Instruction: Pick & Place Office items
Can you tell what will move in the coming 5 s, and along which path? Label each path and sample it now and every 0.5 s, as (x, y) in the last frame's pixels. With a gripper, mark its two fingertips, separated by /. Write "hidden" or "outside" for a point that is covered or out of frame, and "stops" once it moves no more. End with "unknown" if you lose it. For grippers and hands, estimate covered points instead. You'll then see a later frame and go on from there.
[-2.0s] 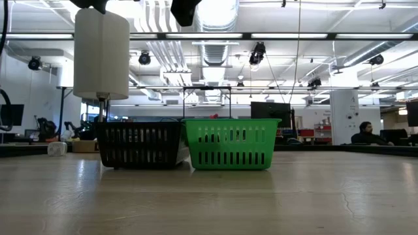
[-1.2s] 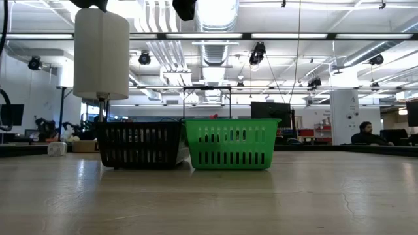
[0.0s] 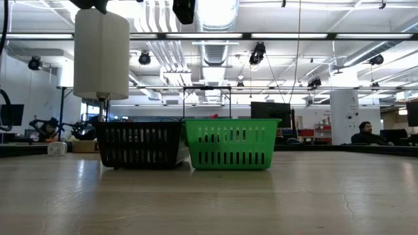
dark bottle with white label: hidden (192, 8) (152, 54) (138, 98) (138, 119) (141, 123) (144, 126) stops
robot's left gripper: outside (211, 5)/outside (168, 59)/(165, 52) (147, 108)/(144, 102) (153, 126)/(149, 120) (150, 125)/(134, 100) (126, 85)/(112, 64) (79, 94)/(72, 99) (61, 114)/(49, 126) (60, 121)/(54, 128) (55, 126)/(54, 129)
robot's right gripper: outside outside (254, 6)/(245, 5) (260, 18)/(251, 20) (256, 20)/(249, 22) stops

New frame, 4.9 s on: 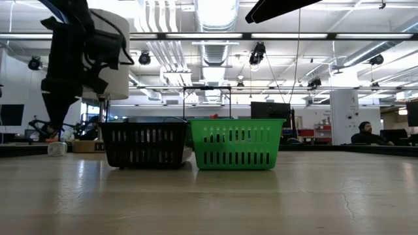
robot's left gripper: (57, 124)/(56, 129) (57, 128)/(56, 129) (59, 128)/(61, 130) (54, 136)/(57, 138) (47, 143)/(48, 148) (57, 139)/(58, 145) (58, 139)/(58, 145) (59, 142)/(58, 147) (49, 150)/(46, 156) (59, 146)/(56, 154) (58, 148)/(56, 153)

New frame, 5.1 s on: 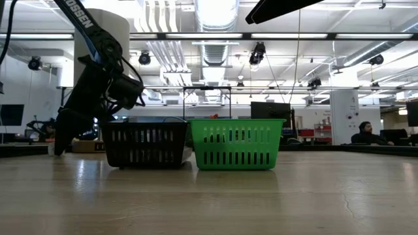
small white container: (57, 148) (56, 146) (89, 126) (114, 105) (127, 96) (138, 91) (150, 86) (141, 113) (134, 128) stops
robot's left gripper: (58, 148)/(56, 152) (56, 145)/(54, 149) (83, 129)/(84, 132) (115, 111)/(112, 110) (136, 77)/(130, 70) (171, 55)/(166, 42) (156, 88)/(149, 80) (157, 95)/(148, 87) (160, 94)/(151, 85) stops
robot's right gripper: (255, 22)/(248, 23) (255, 22)/(248, 23) (255, 22)/(248, 23) (255, 22)/(248, 23) (255, 22)/(248, 23) (256, 24)/(249, 24) (260, 27)/(251, 27) (263, 26)/(251, 28) (270, 36)/(259, 36) (372, 88)/(368, 85) outside

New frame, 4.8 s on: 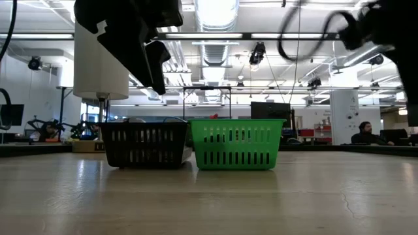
robot's left gripper: (162, 94)/(149, 86) (162, 94)/(149, 87) (162, 94)/(149, 87) (162, 94)/(149, 87) (162, 94)/(149, 87) (162, 94)/(149, 87) (164, 93)/(151, 86) (184, 82)/(174, 77) (199, 79)/(196, 71) (228, 11)/outside outside
robot's right gripper: (416, 104)/outside outside outside outside outside outside outside (407, 125)/(406, 119) (318, 61)/(317, 56) (302, 21)/(302, 15) outside

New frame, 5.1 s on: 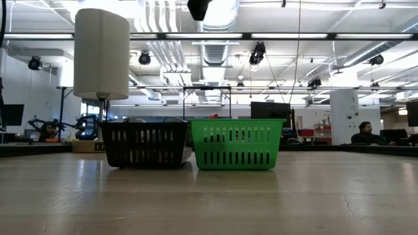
red and white package: hidden hidden hidden hidden hidden (230, 1) (207, 8) (171, 68) (156, 99) (151, 113) (150, 118)
robot's left gripper: outside outside outside outside outside outside (209, 7)/outside (172, 66)/(169, 58) (157, 102)/(154, 96) (150, 116)/(147, 106) (161, 112)/(152, 91)
robot's right gripper: outside outside outside outside outside outside (247, 5)/outside (272, 30)/(271, 19) (286, 63)/(283, 51) (292, 77)/(289, 64) (304, 85)/(300, 74)

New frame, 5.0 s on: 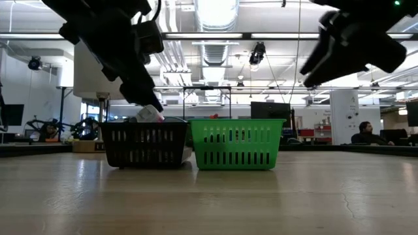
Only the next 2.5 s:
robot's left gripper: (161, 112)/(152, 91) (163, 80)/(145, 63) (138, 74)/(118, 57) (127, 74)/(104, 56) (125, 67)/(102, 47) (118, 58)/(88, 33)
robot's right gripper: (304, 85)/(300, 74) (328, 89)/(325, 90) (340, 81)/(331, 91) (338, 81)/(330, 90) (329, 91)/(322, 99) (315, 94)/(309, 102)

